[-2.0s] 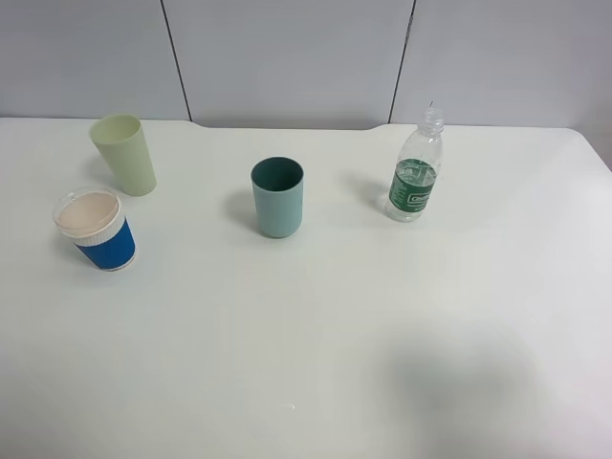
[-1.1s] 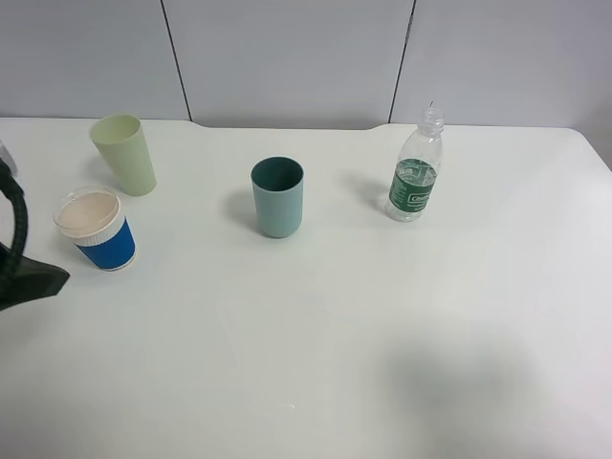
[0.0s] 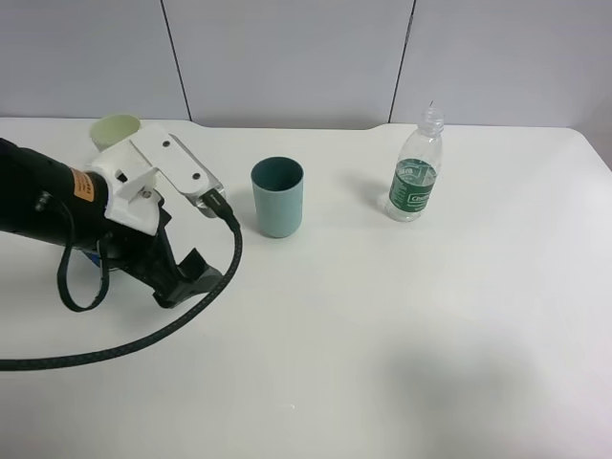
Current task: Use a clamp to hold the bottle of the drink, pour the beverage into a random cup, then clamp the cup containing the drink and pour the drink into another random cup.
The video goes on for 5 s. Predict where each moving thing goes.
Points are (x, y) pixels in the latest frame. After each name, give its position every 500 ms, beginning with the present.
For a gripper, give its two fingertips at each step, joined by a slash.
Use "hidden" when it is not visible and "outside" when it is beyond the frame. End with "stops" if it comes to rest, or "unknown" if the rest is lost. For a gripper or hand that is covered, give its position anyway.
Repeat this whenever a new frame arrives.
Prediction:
teal cup: (278, 197) (278, 197) (278, 197) (278, 197) (278, 197) (278, 197) (278, 197) (278, 197) (279, 197) (276, 196) (263, 175)
black robot gripper: (223, 276)/(180, 216) (252, 269)/(202, 210) (272, 261)/(218, 204) (285, 251)/(228, 198) (302, 238)/(240, 190) (312, 223)/(248, 180) (318, 213)/(253, 175) (316, 202)/(256, 170) (308, 201)/(263, 175) (307, 201)/(262, 174) (295, 180)/(252, 154)

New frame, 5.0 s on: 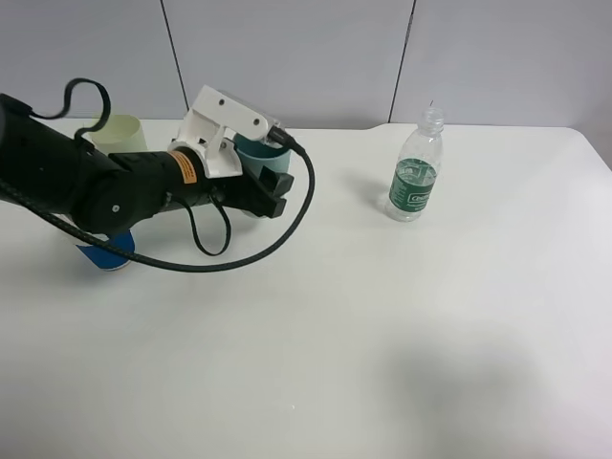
teal cup: (262, 173) (217, 123) (108, 94) (43, 81) (29, 82) (43, 84) (46, 84) (48, 84) (50, 84) (49, 79) (49, 77)
black robot gripper: (294, 178)/(251, 152) (253, 128)/(208, 102) (146, 93)/(94, 72) (84, 79)/(30, 59) (72, 85)/(22, 61) (81, 91)/(40, 62) (83, 94)/(45, 62) (85, 97)/(49, 62) (88, 101)/(54, 62) (86, 104)/(56, 58) (83, 112)/(58, 56)

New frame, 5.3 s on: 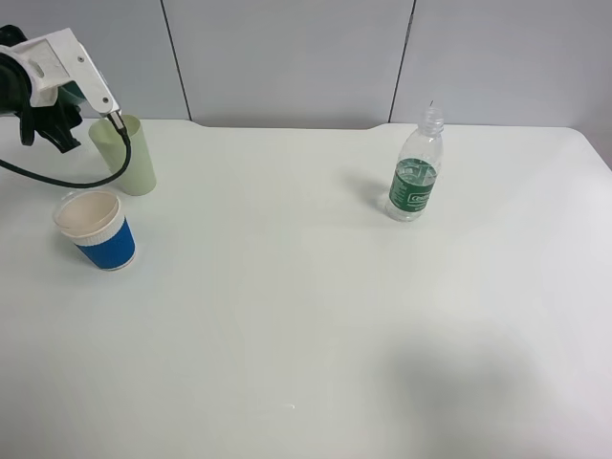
teal cup: (49, 77) (49, 77) (48, 75) (48, 74) (48, 71) (47, 69) (48, 71) (52, 68) (53, 57) (58, 60) (62, 45)
black robot gripper: (81, 117)/(59, 54) (81, 119)/(59, 54) (79, 118)/(59, 53) (77, 118)/(59, 52) (74, 117)/(59, 49) (70, 116)/(59, 46) (65, 117)/(60, 45) (63, 114)/(64, 42) (58, 104)/(63, 32) (55, 107)/(70, 37) (61, 92)/(74, 22)

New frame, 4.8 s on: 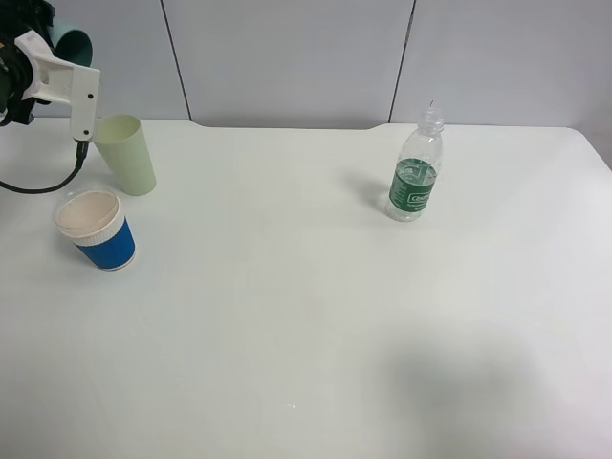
teal cup: (56, 49) (75, 36) (98, 32) (136, 57) (174, 82) (212, 121) (249, 168) (275, 204) (274, 215) (273, 226) (271, 229)
black robot gripper: (51, 97)/(69, 27) (83, 84)/(84, 12) (120, 76)/(103, 7) (168, 87)/(133, 32) (216, 97)/(163, 57) (252, 132)/(198, 98) (282, 179)/(235, 145) (304, 216)/(262, 183) (303, 227)/(261, 194) (302, 237)/(260, 204) (306, 241)/(253, 200)

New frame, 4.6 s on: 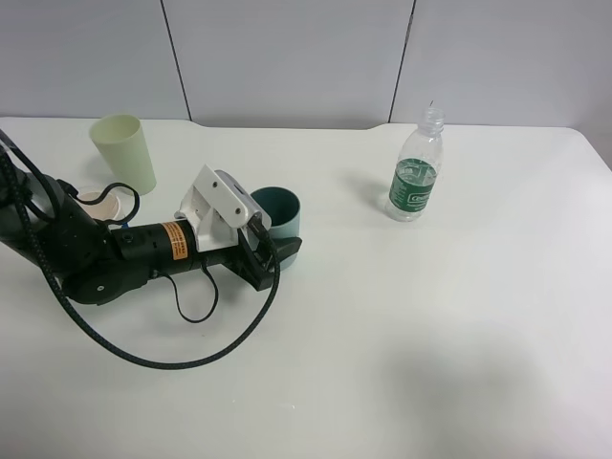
black robot gripper: (302, 240)/(260, 208) (308, 242)/(251, 196) (270, 204)/(210, 155) (142, 161)/(78, 134) outside outside outside outside outside outside outside

